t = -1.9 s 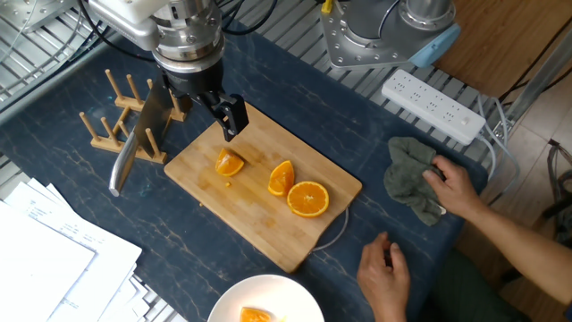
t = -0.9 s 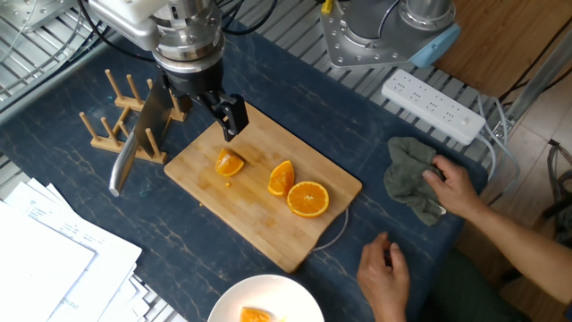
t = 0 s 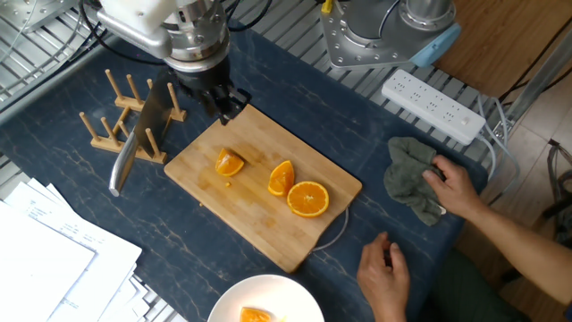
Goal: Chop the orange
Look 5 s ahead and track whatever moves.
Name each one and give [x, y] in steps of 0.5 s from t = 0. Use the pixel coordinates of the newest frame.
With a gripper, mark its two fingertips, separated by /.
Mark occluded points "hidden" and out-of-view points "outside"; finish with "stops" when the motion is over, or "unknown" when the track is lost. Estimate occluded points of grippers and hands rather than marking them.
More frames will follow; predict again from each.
gripper: [219, 112]/[219, 112] [194, 103]/[193, 103] [157, 102]/[157, 102] [162, 107]/[161, 107] [172, 108]/[171, 108] [185, 113]/[185, 113] [190, 114]/[190, 114] [180, 110]/[163, 109] [152, 108]/[133, 106] [142, 111]/[124, 110] [147, 115]/[129, 114]

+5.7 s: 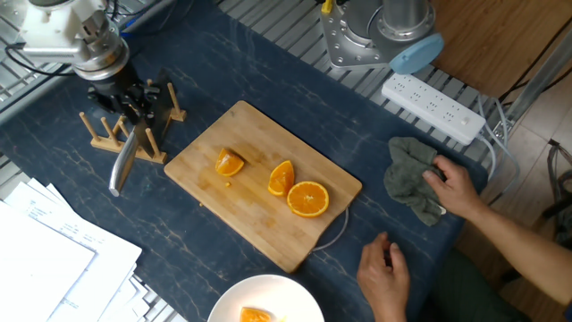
steel cleaver: [145, 128] [146, 119] [147, 109] [155, 111] [168, 121] [182, 131] [173, 139] [162, 145] [188, 139] [213, 136] [217, 140]
gripper: [155, 124]/[139, 124] [148, 127]/[147, 127] [145, 115]/[145, 115] [163, 87]/[162, 87] [189, 102]/[188, 102] [188, 128]/[187, 128] [162, 140]/[161, 140] [156, 145]/[156, 145] [187, 135]/[186, 135] [212, 134]/[212, 133] [216, 138]/[215, 137]

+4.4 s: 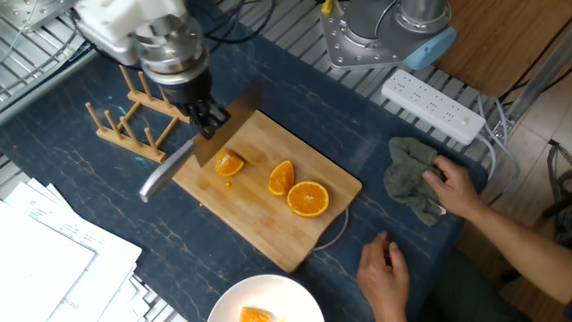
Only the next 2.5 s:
steel cleaver: [212, 135] [216, 140] [219, 142] [222, 144] stops
gripper: [208, 133]/[207, 132] [215, 137]/[215, 136] [217, 140]/[217, 140] [220, 142]/[219, 142] [221, 144]/[221, 144] [220, 147]/[220, 146]

